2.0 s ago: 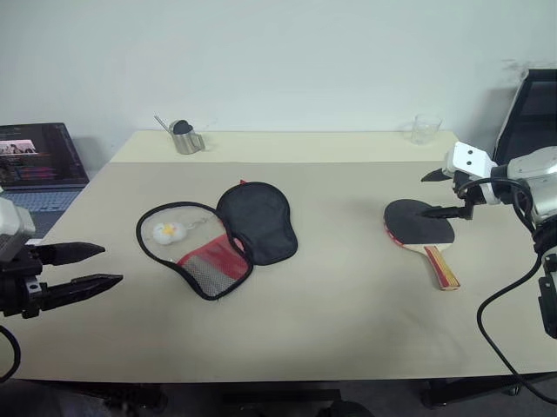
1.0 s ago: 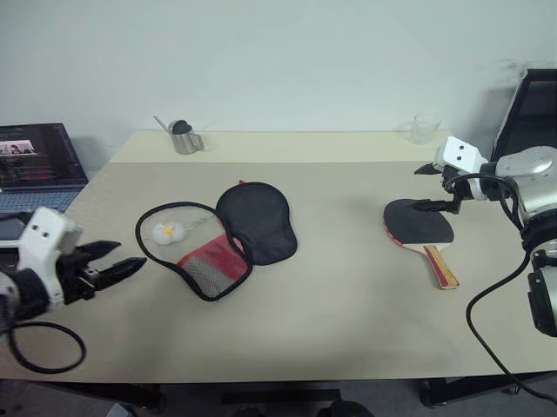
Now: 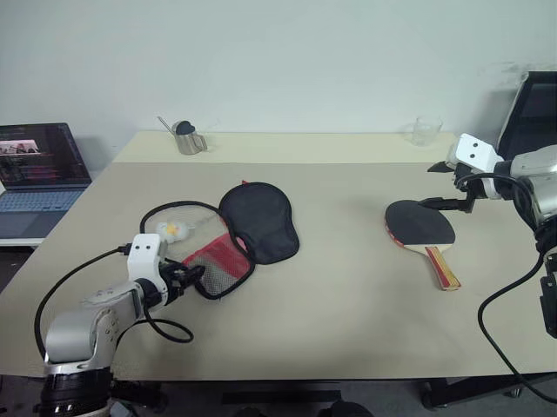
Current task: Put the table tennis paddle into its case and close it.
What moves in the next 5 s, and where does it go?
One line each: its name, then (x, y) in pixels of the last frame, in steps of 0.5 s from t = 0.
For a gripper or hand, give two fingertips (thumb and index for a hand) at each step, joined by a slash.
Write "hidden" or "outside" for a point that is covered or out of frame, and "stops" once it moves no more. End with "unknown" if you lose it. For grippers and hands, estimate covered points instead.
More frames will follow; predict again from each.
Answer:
red and black paddle case: (225, 237) (236, 237) (253, 248) (270, 235) (278, 216) (276, 225) (273, 227) (272, 227) (270, 227) (267, 228) (262, 228)
white plush zipper charm: (172, 232) (182, 227) (191, 225) (215, 222) (228, 214) (235, 215) (235, 215) (234, 216) (231, 216) (228, 217) (223, 218)
left gripper: (187, 267)/(205, 268) (202, 267)/(206, 270) (225, 278)/(228, 283) (226, 252)/(229, 255) (231, 227)/(234, 229) (234, 244)/(237, 248) (200, 242)/(215, 260) (185, 242)/(199, 268) (216, 225)/(228, 253) (247, 208)/(256, 238) (245, 208)/(254, 238)
right gripper: (426, 171)/(418, 203) (427, 172)/(418, 204) (426, 173)/(418, 205) (428, 176)/(420, 208) (426, 176)/(419, 209) (422, 182)/(415, 215) (426, 178)/(414, 207) (437, 178)/(417, 205) (438, 199)/(420, 230) (439, 220)/(422, 255) (423, 242)/(416, 254)

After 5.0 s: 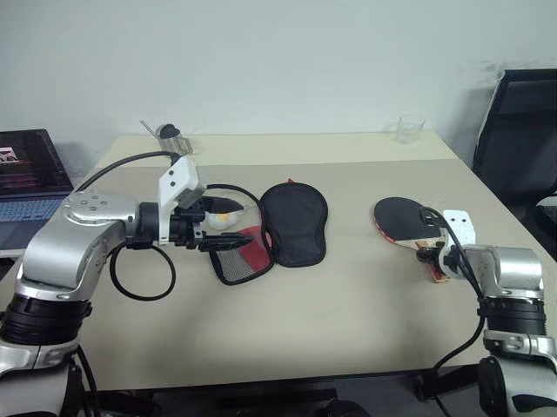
table tennis paddle: (412, 231) (396, 209) (334, 168) (309, 177) (306, 188) (301, 195) (298, 200) (294, 205) (292, 210) (293, 214) (297, 214)
left gripper: (245, 208)/(254, 238) (231, 208)/(244, 238) (194, 222)/(211, 250) (190, 226)/(208, 256) (188, 233)/(206, 262) (186, 236)/(205, 265) (187, 236)/(205, 266) (187, 236)/(205, 266) (187, 235)/(206, 265) (183, 236)/(203, 264) (172, 241)/(194, 262)
right gripper: (423, 242)/(416, 254) (404, 226)/(398, 233) (340, 189)/(335, 195) (311, 195)/(307, 201) (308, 202)/(304, 208) (303, 208)/(299, 214) (299, 213)/(295, 220) (295, 219)/(291, 225) (295, 218)/(284, 229) (311, 210)/(291, 228) (344, 200)/(327, 221)

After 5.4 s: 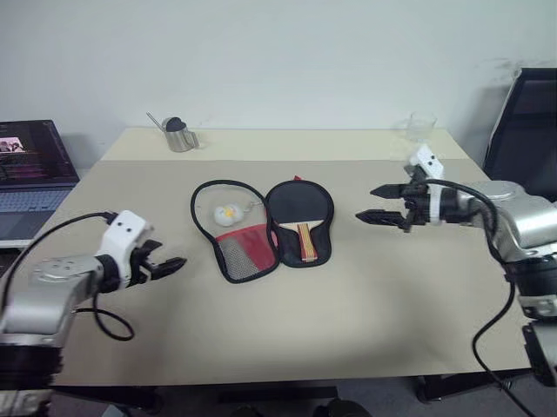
red and black paddle case: (265, 228) (271, 226) (285, 219) (301, 220) (299, 221) (302, 221) (300, 221) (299, 220) (299, 224) (303, 243) (310, 265)
table tennis paddle: (299, 214) (303, 213) (306, 213) (304, 214) (300, 214) (303, 214) (300, 214) (298, 214) (298, 218) (301, 235) (308, 255)
white plush zipper charm: (228, 215) (234, 214) (238, 213) (235, 214) (229, 214) (231, 214) (230, 214) (229, 215) (229, 214) (230, 212) (240, 214)
left gripper: (163, 244)/(186, 260) (197, 239)/(218, 253) (232, 213)/(251, 223) (282, 214)/(300, 223) (260, 199)/(276, 221) (211, 213)/(226, 244) (182, 224)/(198, 256) (177, 226)/(194, 258) (177, 226)/(194, 258) (184, 225)/(200, 257) (197, 223)/(211, 255)
right gripper: (370, 192)/(355, 215) (388, 183)/(375, 211) (401, 175)/(387, 205) (399, 176)/(384, 206) (368, 199)/(349, 211) (332, 224)/(324, 230) (314, 229)/(308, 236) (312, 231)/(307, 237) (313, 237)/(310, 242) (317, 260)/(313, 264) (327, 288)/(324, 292)

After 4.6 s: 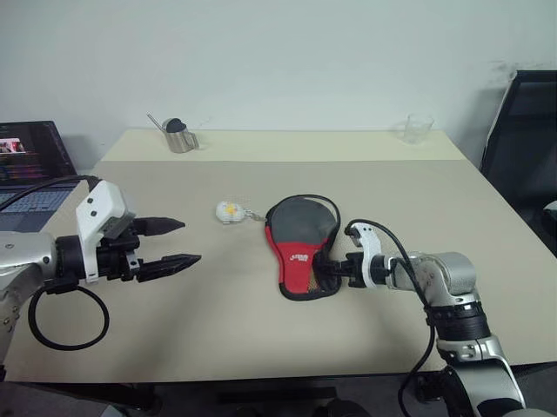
red and black paddle case: (304, 247) (312, 270) (314, 293) (314, 295) (313, 297) (313, 299) (316, 299) (311, 299) stops
table tennis paddle: (302, 238) (309, 259) (312, 278) (312, 280) (312, 282) (313, 283) (315, 283) (311, 284) stops
white plush zipper charm: (231, 212) (242, 215) (251, 222) (251, 224) stops
left gripper: (185, 224)/(201, 257) (200, 223)/(213, 255) (211, 224)/(219, 255) (210, 222)/(219, 254) (209, 221)/(219, 252) (205, 216)/(218, 246) (202, 202)/(225, 221) (211, 216)/(235, 227) (239, 218)/(260, 230) (239, 216)/(260, 229) (246, 221)/(266, 234)
right gripper: (318, 264)/(314, 268) (330, 294)/(326, 298) (339, 320)/(335, 325) (352, 308)/(345, 319) (366, 297)/(355, 312) (372, 260)/(357, 278) (322, 219)/(304, 236) (284, 251)/(266, 269) (281, 248)/(263, 266) (298, 228)/(282, 247) (298, 252)/(282, 273)

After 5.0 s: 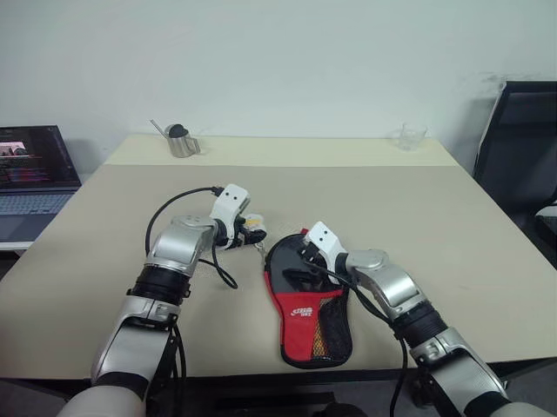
white plush zipper charm: (253, 228) (250, 228) (260, 230) (265, 222) hidden hidden hidden hidden hidden hidden hidden
left gripper: (246, 221)/(266, 234) (247, 223)/(263, 235) (256, 228)/(267, 239) (261, 221)/(268, 230) (275, 219)/(281, 226) (291, 223)/(296, 230) (308, 224)/(314, 230) (319, 226)/(324, 232) (323, 228)/(328, 234) (324, 228)/(329, 235) (321, 219)/(329, 230)
right gripper: (298, 252)/(282, 273) (297, 252)/(280, 272) (297, 254)/(281, 274) (295, 254)/(280, 274) (293, 257)/(277, 277) (290, 262)/(275, 282) (292, 265)/(277, 286) (296, 270)/(281, 292) stops
human hand on the left: outside outside outside outside outside outside outside (17, 320)/(17, 280) (14, 342)/(16, 302) (8, 369)/(11, 328) (8, 380)/(11, 339)

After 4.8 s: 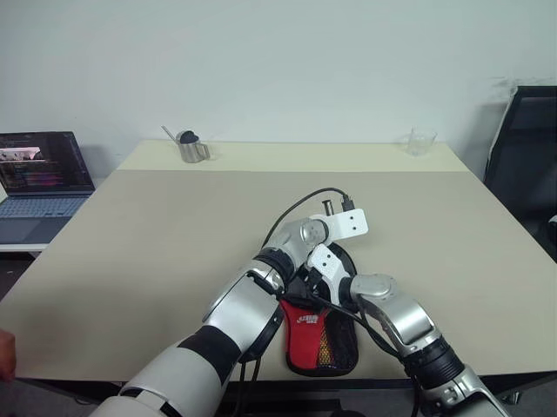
left gripper: (325, 228)/(331, 235) (316, 206)/(327, 222) (308, 183)/(324, 208) (272, 177)/(291, 203) (262, 210)/(279, 238) (267, 242)/(284, 271) (304, 241)/(323, 257) (310, 252)/(330, 272) stops
right gripper: (298, 274)/(284, 296) (299, 269)/(284, 291) (299, 263)/(284, 286) (322, 245)/(310, 269) (355, 220)/(346, 245) (384, 192)/(376, 216) (368, 195)/(362, 220) (359, 187)/(350, 209) (356, 194)/(344, 214) (349, 201)/(335, 218) (343, 211)/(327, 225)
human hand on the left: (8, 380)/(11, 339) outside outside outside outside outside outside outside outside (3, 265)/(2, 246) (15, 274)/(15, 254)

